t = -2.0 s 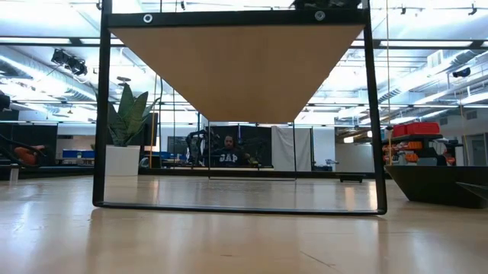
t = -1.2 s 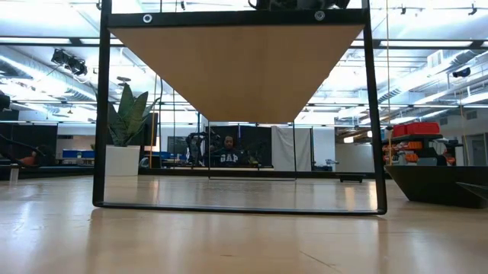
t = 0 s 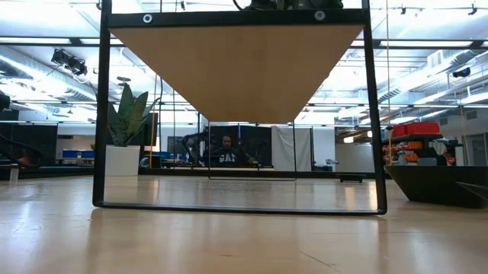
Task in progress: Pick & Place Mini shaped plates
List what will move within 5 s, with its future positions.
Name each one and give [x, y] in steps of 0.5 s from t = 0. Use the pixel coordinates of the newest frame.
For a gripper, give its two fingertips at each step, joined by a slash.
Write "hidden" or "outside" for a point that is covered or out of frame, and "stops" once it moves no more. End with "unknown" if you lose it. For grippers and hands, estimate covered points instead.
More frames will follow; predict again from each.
black robot gripper: [253, 75]/[265, 76] [258, 75]/[270, 76] [274, 76]/[287, 78] [323, 94]/[335, 88] [345, 124]/[358, 127] [363, 146]/[379, 148] [361, 157]/[376, 159] [358, 168]/[373, 170] [358, 175]/[369, 176] [361, 176]/[364, 176] [357, 171]/[361, 172]

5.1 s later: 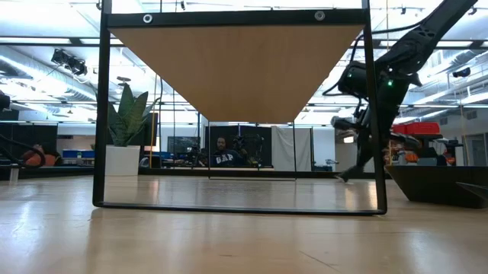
small black rectangular plate: [349, 174] [359, 153] [354, 114] [329, 78] hidden [287, 8] [278, 3] [264, 3] [250, 4] hidden hidden
black robot gripper: [357, 170]/[360, 171] [367, 148]/[370, 149] [362, 110]/[365, 111] [340, 72]/[343, 75] [316, 34]/[320, 37] [298, 9]/[301, 12] [290, 5]/[294, 8] [279, 7]/[283, 10] [269, 10]/[273, 13] [265, 11]/[270, 17] [272, 11]/[279, 19]

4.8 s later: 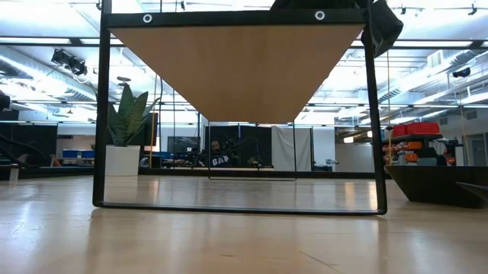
deep black angular dish: [444, 184] [444, 184] [444, 184] [444, 184] [444, 184] [444, 184] [444, 184] [444, 184] [446, 173] [449, 158] [441, 129]
black robot gripper: [265, 12]/[271, 20] [281, 8]/[291, 18] [312, 8]/[323, 18] [372, 44]/[380, 43] [438, 129]/[447, 130] [450, 153]/[461, 157] [443, 170]/[456, 175] [441, 183]/[451, 186] [441, 174]/[449, 177] [441, 161]/[447, 163] [436, 133]/[441, 134]

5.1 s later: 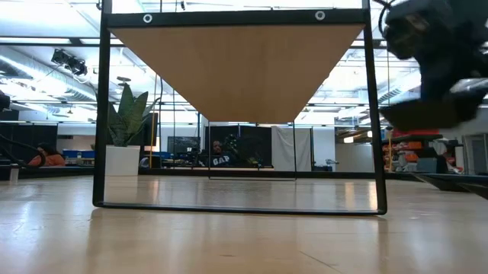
deep black angular dish: [432, 112] [358, 61] hidden hidden hidden hidden hidden hidden hidden hidden hidden
black robot gripper: [431, 115]/[435, 116] [361, 65]/[366, 67] [312, 55]/[316, 57] [288, 59]/[292, 62] [284, 68]/[288, 70] [281, 76]/[284, 77] [277, 82]/[282, 84] [276, 82]/[284, 84] [278, 79]/[288, 82] [294, 74]/[305, 77] [332, 73]/[339, 78]

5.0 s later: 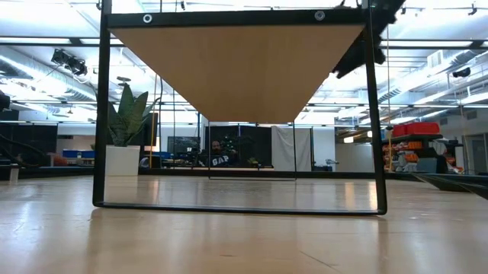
shallow black mini dish: [450, 183] [450, 183] [450, 183] [450, 183] [450, 183] [450, 183] [450, 183] [450, 183] [450, 183] [449, 180] [434, 167]
black robot gripper: [332, 73]/[339, 78] [388, 102]/[396, 105] [405, 118]/[415, 119] [394, 119]/[407, 117] [391, 124]/[409, 125] [403, 145]/[421, 147] [411, 171]/[429, 171] [414, 179]/[429, 179] [416, 181]/[421, 181] [417, 182]/[422, 182] [406, 164]/[410, 164]

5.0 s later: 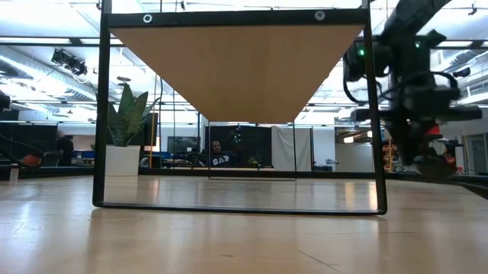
shallow black mini dish: [434, 167] [376, 112] hidden hidden hidden hidden hidden hidden hidden hidden hidden
black robot gripper: [406, 164]/[410, 164] [369, 112]/[373, 112] [319, 82]/[323, 83] [287, 73]/[291, 74] [270, 70]/[274, 71] [265, 75]/[269, 75] [265, 76]/[269, 77] [265, 76]/[270, 77] [263, 76]/[272, 77] [261, 74]/[274, 74] [262, 70]/[274, 71]

